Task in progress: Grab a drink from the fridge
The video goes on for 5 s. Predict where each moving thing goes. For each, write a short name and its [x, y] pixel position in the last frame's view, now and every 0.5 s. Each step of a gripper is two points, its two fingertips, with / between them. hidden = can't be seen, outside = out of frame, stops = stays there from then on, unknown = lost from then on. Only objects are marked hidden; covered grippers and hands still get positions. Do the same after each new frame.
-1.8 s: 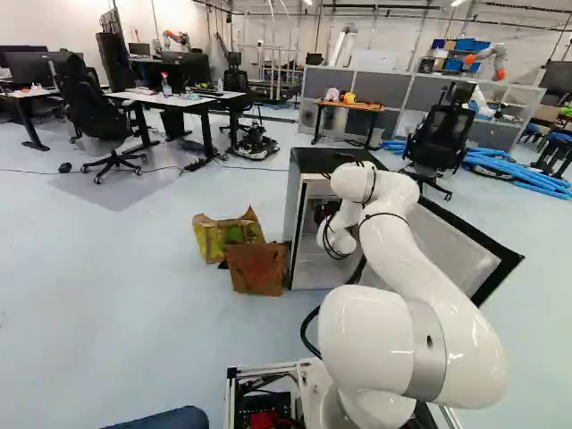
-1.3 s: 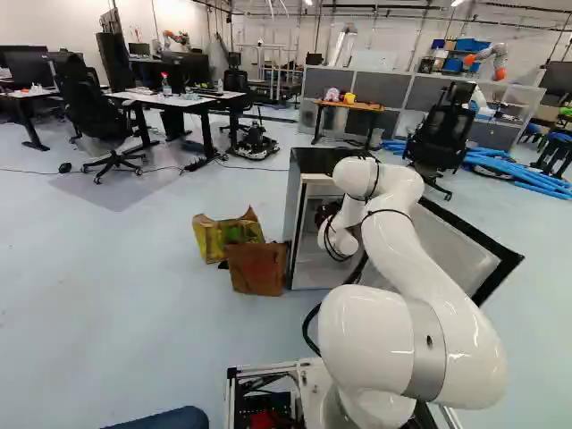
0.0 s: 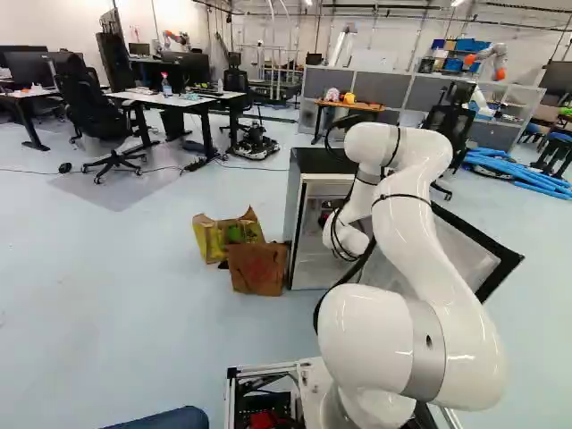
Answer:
red drink can: [325, 219] [328, 220] [330, 221] [333, 220] [337, 218] [340, 213] [342, 207] [344, 202] [345, 197] [346, 192] [346, 182]
robot's right gripper: [320, 218]/[329, 218] [321, 218]/[331, 218] [323, 219]/[334, 219] [327, 220]/[337, 220] [330, 217]/[342, 218] [333, 211]/[344, 212] [334, 203]/[346, 204] [336, 199]/[348, 199] [337, 197]/[350, 197] [338, 191]/[350, 191] [338, 181]/[350, 180]

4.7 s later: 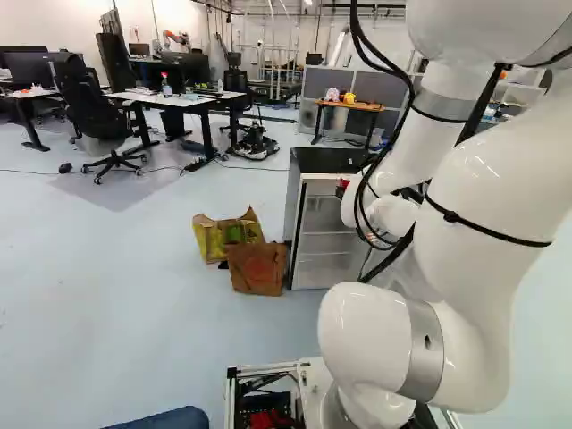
red drink can: [346, 189] [346, 177] [343, 164] [339, 155] [334, 152] [331, 150] [330, 151] stops
robot's right gripper: [338, 187]/[350, 187] [338, 176]/[350, 175] [334, 163]/[347, 162] [330, 154]/[342, 153] [326, 150]/[337, 149] [324, 149]/[335, 148] [323, 149]/[334, 148] [322, 150]/[333, 149] [323, 152]/[333, 152] [323, 154]/[333, 153] [315, 154]/[343, 153]

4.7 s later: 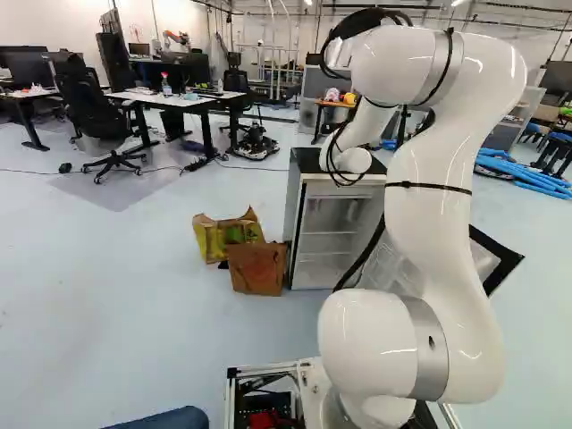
robot's right gripper: [320, 154]/[336, 153] [316, 155]/[344, 154] [319, 159]/[348, 159] [323, 163]/[354, 163] [334, 160]/[368, 160] [349, 164]/[384, 165] [365, 169]/[403, 171] [381, 172]/[422, 175] [396, 172]/[440, 178] [412, 173]/[456, 184] [421, 175]/[465, 193]

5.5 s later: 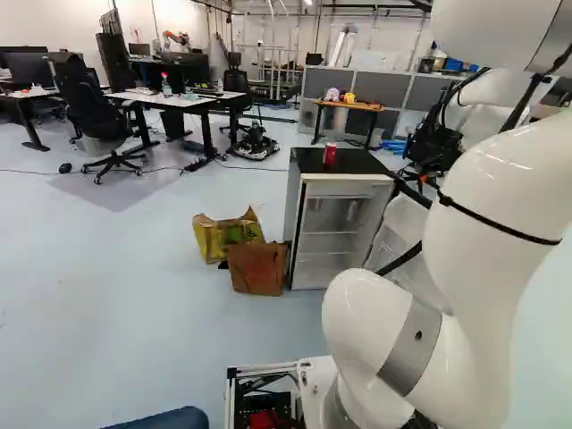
robot's right gripper: [423, 181]/[464, 204] [432, 181]/[471, 203] [437, 182]/[476, 205] [443, 185]/[480, 210] [451, 188]/[488, 213] [454, 196]/[490, 223] [452, 204]/[487, 230] [449, 209]/[483, 235] [449, 211]/[483, 238] [446, 214]/[481, 242] [438, 215]/[473, 243]

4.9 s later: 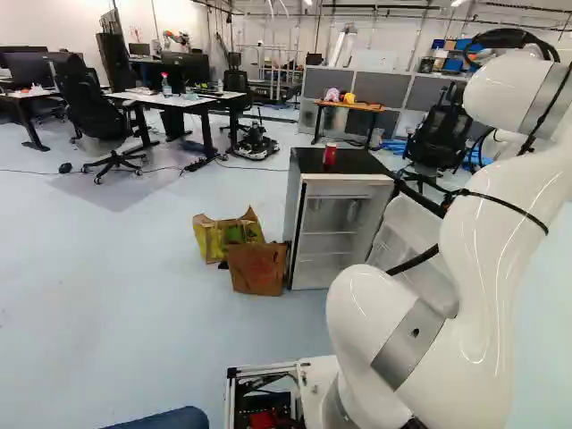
black fridge door with white lining: [427, 267] [416, 271] [403, 273] [387, 273] [366, 268] [354, 262] [347, 257] [344, 253] [342, 249] stops
robot's right gripper: [440, 214]/[475, 243] [432, 215]/[466, 243] [423, 215]/[457, 243] [412, 216]/[447, 243] [400, 216]/[435, 243] [388, 218]/[424, 244] [379, 222]/[418, 246] [372, 228]/[414, 245] [366, 229]/[408, 239] [357, 228]/[397, 231] [348, 224]/[387, 225]

